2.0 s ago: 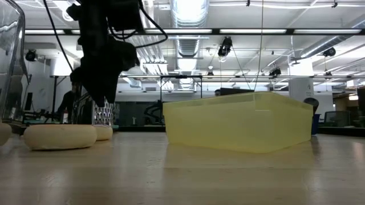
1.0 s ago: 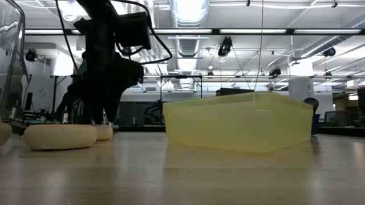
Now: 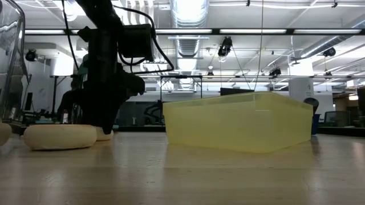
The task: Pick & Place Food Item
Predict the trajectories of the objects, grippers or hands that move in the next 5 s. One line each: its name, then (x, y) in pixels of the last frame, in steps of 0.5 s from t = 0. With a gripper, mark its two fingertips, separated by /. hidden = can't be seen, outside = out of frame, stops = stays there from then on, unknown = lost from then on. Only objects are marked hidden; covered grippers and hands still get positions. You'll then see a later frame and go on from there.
tan bagel: (98, 133) (99, 133) (99, 133) (125, 110) (162, 79) (193, 47) (204, 31) (210, 44) (223, 61) (235, 86) (234, 112)
robot's left gripper: (99, 136)/(107, 135) (102, 136)/(104, 136) (103, 135)/(105, 135) (128, 110)/(129, 109) (169, 70)/(169, 69) (199, 32)/(199, 32) (203, 22)/(203, 22) (208, 34)/(208, 34) (222, 54)/(221, 54) (239, 75)/(239, 75) (235, 103)/(235, 103)

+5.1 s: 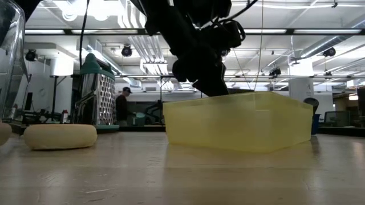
tan bagel: (234, 117) (231, 129) (229, 134) stops
robot's left gripper: (234, 106)/(234, 107) (233, 119)/(233, 120) (229, 127)/(229, 128) (230, 127)/(229, 128) (231, 127)/(229, 128) (233, 99)/(233, 99) (202, 51)/(203, 49) (184, 57)/(185, 55) (160, 71)/(157, 68) (137, 74)/(130, 71) (122, 90)/(115, 86)

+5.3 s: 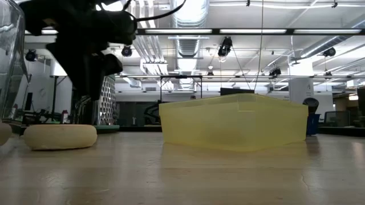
tan bagel: (60, 137) (60, 137) (60, 137) (60, 137) (59, 137) (60, 137) (63, 135) (73, 128) (113, 91) (165, 37) (184, 25)
robot's left gripper: (98, 101)/(88, 96) (90, 119)/(80, 117) (82, 127)/(72, 126) (80, 135)/(71, 135) (77, 140)/(68, 140) (76, 140)/(72, 140) (75, 140)/(75, 139) (80, 134)/(80, 134) (119, 92)/(119, 92) (174, 32)/(174, 31) (187, 23)/(187, 23)

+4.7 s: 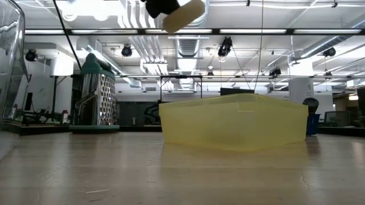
tan bagel: (184, 15) (185, 31) (192, 52) (202, 77) (206, 101) (201, 121) (198, 128) stops
robot's left gripper: (183, 17)/(183, 17) (189, 27)/(189, 27) (188, 44)/(188, 44) (206, 64)/(206, 64) (209, 93)/(209, 93) (199, 110)/(199, 110) (198, 115)/(198, 114) (198, 115)/(198, 112) (199, 115)/(199, 111) (197, 112)/(198, 108) (196, 96)/(196, 92)

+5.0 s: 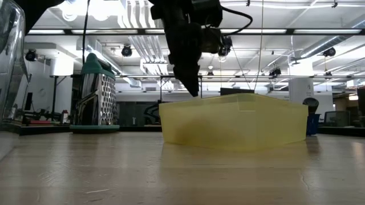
robot's left gripper: (196, 96)/(196, 92) (193, 90)/(195, 87) (178, 79)/(179, 76) (177, 81)/(177, 80) (174, 88)/(175, 88) (171, 105)/(173, 104) (175, 105)/(178, 103) (183, 113)/(185, 111) (177, 124)/(180, 123) (177, 130)/(180, 129) (177, 130)/(180, 129)

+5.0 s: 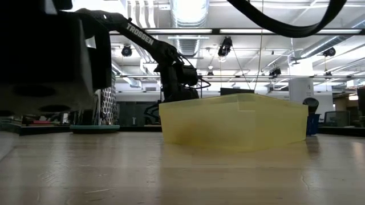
tan bagel: hidden hidden hidden hidden hidden hidden hidden (204, 100) (213, 82) (227, 65) (244, 51)
robot's left gripper: (177, 130)/(180, 129) (178, 130)/(179, 129) (178, 129)/(178, 129) (178, 129)/(178, 129) (180, 122)/(180, 122) (182, 117)/(183, 117) (190, 107)/(191, 107) (199, 95)/(199, 95) (207, 75)/(207, 75) (221, 55)/(221, 55) (236, 39)/(236, 39)

